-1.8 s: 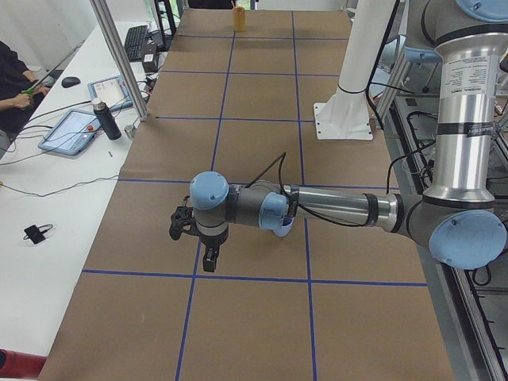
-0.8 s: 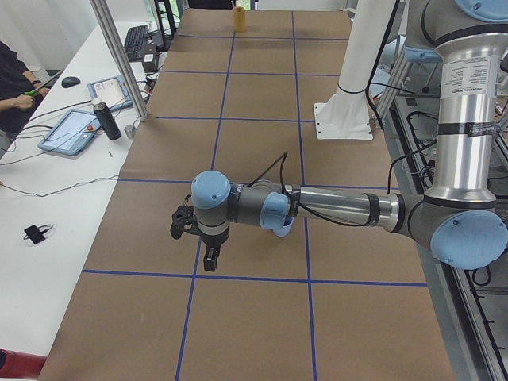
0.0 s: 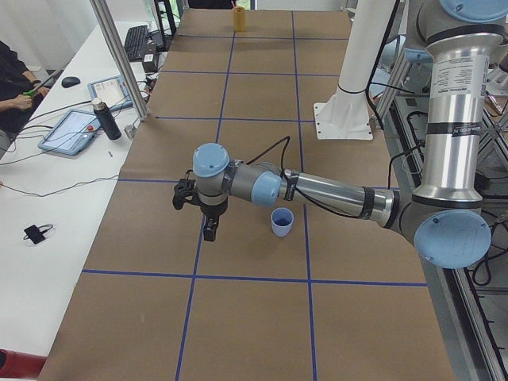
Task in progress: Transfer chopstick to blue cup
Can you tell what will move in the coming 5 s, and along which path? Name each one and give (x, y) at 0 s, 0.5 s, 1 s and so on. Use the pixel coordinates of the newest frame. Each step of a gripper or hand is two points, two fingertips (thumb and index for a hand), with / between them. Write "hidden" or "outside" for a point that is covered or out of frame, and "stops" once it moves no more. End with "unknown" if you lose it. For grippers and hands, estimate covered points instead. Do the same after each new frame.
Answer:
blue cup: (282, 222) (282, 222) (282, 222) (282, 222) (282, 222) (278, 213) (273, 201) (268, 189) (239, 146) (227, 122) (230, 115)
robot's left gripper: (213, 238)/(219, 213) (245, 232)/(246, 209) (266, 236)/(266, 212) (277, 238)/(277, 215) (281, 239)/(281, 216) (282, 239)/(282, 217) (281, 229)/(281, 226) (270, 200)/(270, 199) (236, 150)/(236, 149) (226, 116)/(226, 116) (234, 107)/(233, 107)

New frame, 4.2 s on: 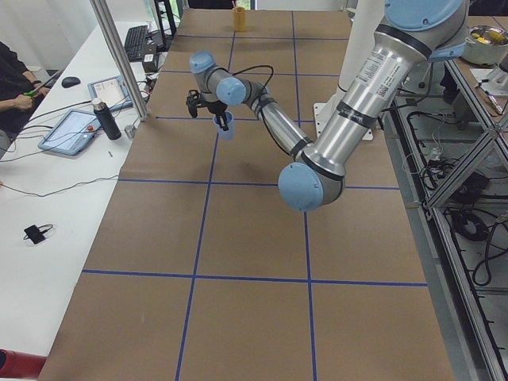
blue cup: (225, 125) (228, 119) (232, 112) stops
reacher stick with green handle: (48, 81) (48, 81) (48, 81) (48, 81) (48, 81) (48, 81) (48, 81) (48, 78) (48, 66) (48, 54) (51, 51)
hand on the left: (31, 98)/(33, 102) (31, 98)/(33, 102) (31, 98)/(33, 102) (31, 98)/(33, 102) (31, 98)/(33, 102) (31, 98)/(33, 102) (31, 98)/(33, 102) (31, 97)/(33, 101) (29, 93)/(34, 97) (27, 90)/(34, 94) (26, 87)/(34, 91)
robot's left gripper: (227, 130)/(226, 130) (228, 110)/(228, 109) (236, 108)/(236, 108) (235, 111)/(235, 110) (235, 110)/(234, 109) (234, 111)/(234, 109) (231, 110)/(229, 101) (227, 105)/(224, 90) stops
robot's right gripper: outside outside outside outside outside outside outside outside outside outside (240, 0)/outside

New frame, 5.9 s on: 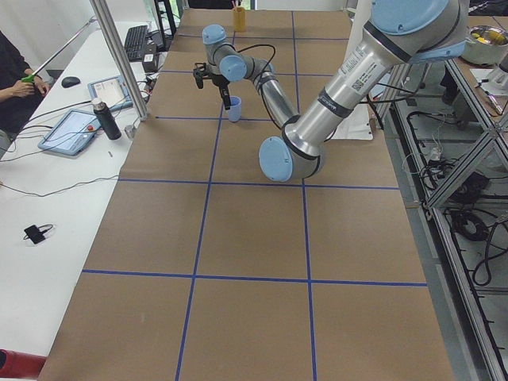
pink chopstick: (237, 10) (237, 6) hidden hidden hidden hidden hidden hidden (225, 47) (227, 68) (226, 79)
reacher stick with green handle: (60, 50) (60, 53) (59, 57) (60, 62) (61, 67) (60, 69) (59, 71) (57, 72) stops
hand on the left: (27, 81)/(34, 86) (29, 86)/(35, 90) (34, 93)/(40, 96) (38, 97)/(44, 100) (38, 99)/(43, 101) stops
hand on the right: (42, 89)/(48, 92) (49, 63)/(54, 72) (54, 58)/(58, 66) (57, 65)/(60, 70) (58, 69)/(60, 75) (57, 70)/(59, 76) stops
robot's left gripper: (228, 110)/(224, 95) (228, 110)/(224, 95) (228, 109)/(224, 95) (228, 108)/(224, 94) (228, 108)/(224, 93) (228, 109)/(224, 94) (229, 112)/(225, 97) (218, 120)/(216, 104) (206, 136)/(206, 119) (204, 144)/(204, 127) (203, 146)/(204, 129)
robot's right gripper: (239, 6)/(230, 1) (237, 7)/(230, 4) (235, 7)/(232, 6) (234, 6)/(233, 5) outside outside outside outside (214, 28)/(214, 28) (218, 53)/(218, 53) (215, 63)/(215, 62)

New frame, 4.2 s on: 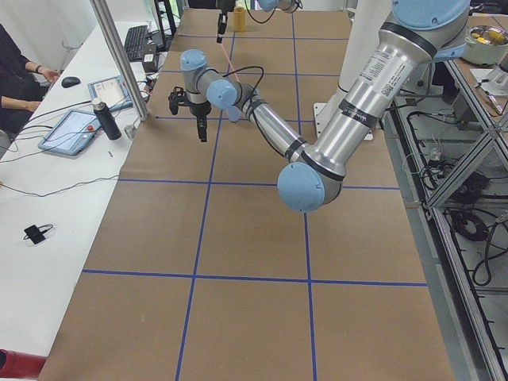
pink chopstick: (229, 60) (225, 74) (226, 82) (229, 90) hidden hidden hidden hidden (224, 98) stops
reacher stick with green handle: (56, 73) (56, 73) (56, 73) (56, 73) (56, 73) (56, 73) (40, 65) (24, 57) (9, 51) (5, 66) (3, 75)
hand on the left: (38, 102)/(42, 105) (38, 102)/(42, 105) (38, 102)/(42, 105) (38, 102)/(42, 105) (38, 102)/(42, 105) (38, 102)/(42, 105) (35, 96)/(40, 99) (31, 91)/(38, 92) (27, 86)/(36, 87) (25, 85)/(32, 88) (23, 85)/(30, 89)
hand on the right: (56, 72)/(56, 79) (56, 72)/(56, 79) (56, 72)/(56, 79) (56, 72)/(56, 79) (56, 72)/(56, 79) (56, 72)/(56, 79) (42, 70)/(44, 78) (26, 67)/(30, 76) (14, 66)/(20, 75) (33, 79)/(38, 85) (44, 87)/(49, 90)
robot's left gripper: (204, 141)/(205, 124) (204, 145)/(204, 128) (203, 146)/(204, 130) (203, 147)/(203, 131) (203, 148)/(203, 132) (193, 151)/(194, 134) (183, 190)/(189, 169) (184, 255)/(193, 227) (192, 287)/(201, 257) stops
robot's right gripper: (219, 43)/(218, 43) (215, 58)/(215, 58) (218, 68)/(218, 68) (223, 78)/(222, 77) (222, 80)/(221, 74) (218, 49)/(215, 41) (228, 8)/outside outside (248, 2)/outside (250, 2)/outside (251, 4)/outside

